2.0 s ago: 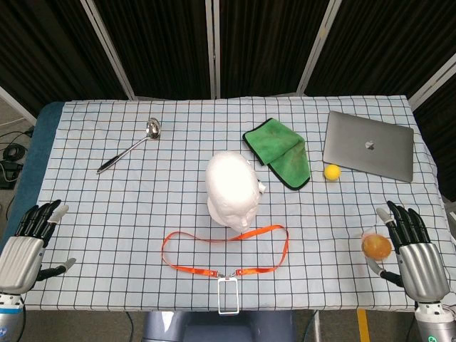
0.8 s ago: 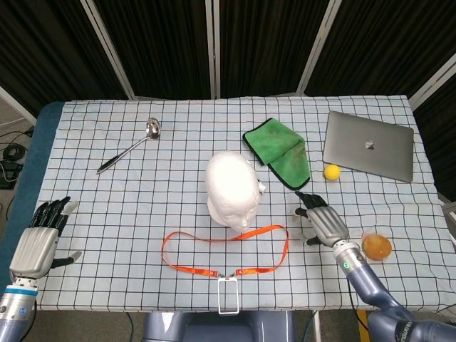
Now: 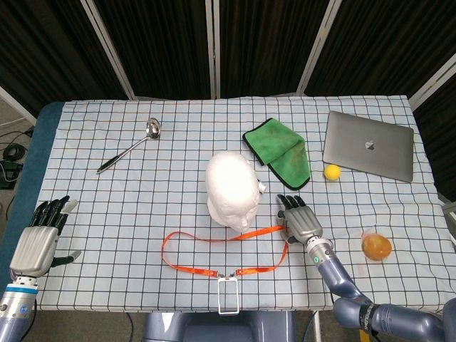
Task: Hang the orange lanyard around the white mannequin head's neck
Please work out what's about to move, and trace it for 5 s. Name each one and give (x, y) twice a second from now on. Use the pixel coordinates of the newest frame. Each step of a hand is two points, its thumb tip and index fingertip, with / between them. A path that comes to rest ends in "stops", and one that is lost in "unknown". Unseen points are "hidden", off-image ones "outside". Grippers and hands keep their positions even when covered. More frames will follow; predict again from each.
orange lanyard with badge holder: (227, 265) (227, 266) (227, 266) (228, 267) (228, 267) (228, 267) (228, 268) (230, 270) (230, 270) (229, 262) (231, 250)
left robot hand: (80, 252)/(76, 202) (81, 252)/(77, 202) (108, 245)/(112, 212) (163, 229)/(167, 221) (182, 234)/(185, 229) (185, 237)/(186, 232) (185, 238)/(187, 234) (187, 241)/(189, 238) (182, 243)/(186, 240) (177, 229)/(179, 225) (176, 224)/(178, 220)
right robot hand: (283, 232)/(280, 224) (284, 233)/(281, 226) (285, 234)/(283, 228) (287, 235)/(285, 229) (286, 236)/(284, 230) (284, 237)/(281, 231) (285, 239)/(283, 233) (290, 246)/(287, 241) (292, 249)/(289, 245) (285, 238)/(283, 234) (280, 222)/(278, 217)

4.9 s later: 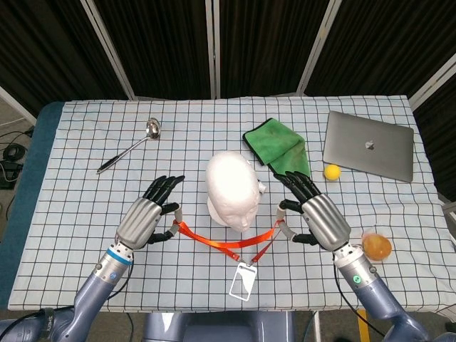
orange lanyard with badge holder: (232, 254) (232, 233) (236, 207) (238, 187) (237, 179) (238, 182) (238, 201) stops
left robot hand: (177, 227)/(179, 222) (174, 213)/(176, 208) (173, 193)/(174, 188) (172, 175)/(173, 170) (173, 164)/(170, 145) (177, 166)/(165, 115) (159, 167)/(146, 114) (116, 194)/(108, 138) (80, 229)/(72, 173) (77, 235)/(67, 181) (76, 235)/(64, 182)
right robot hand: (280, 224)/(279, 219) (281, 207)/(280, 202) (289, 176)/(289, 170) (293, 152)/(293, 146) (291, 140)/(292, 135) (290, 139)/(298, 105) (307, 148)/(320, 97) (355, 175)/(343, 144) (346, 225)/(327, 198) (299, 243)/(275, 221) (276, 245)/(256, 226)

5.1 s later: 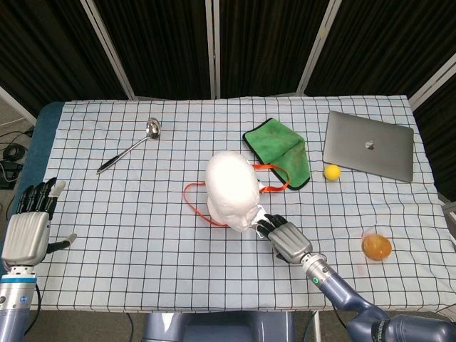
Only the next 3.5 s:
orange lanyard with badge holder: (238, 201) (238, 201) (236, 208) (235, 213) (234, 215) (234, 216) (234, 221) (234, 229)
right robot hand: (273, 244)/(254, 227) (272, 247)/(256, 236) (273, 265)/(257, 256) (274, 273)/(258, 266) (277, 271)/(260, 263) (280, 270)/(262, 261) (279, 286)/(264, 279) (279, 300)/(261, 294)

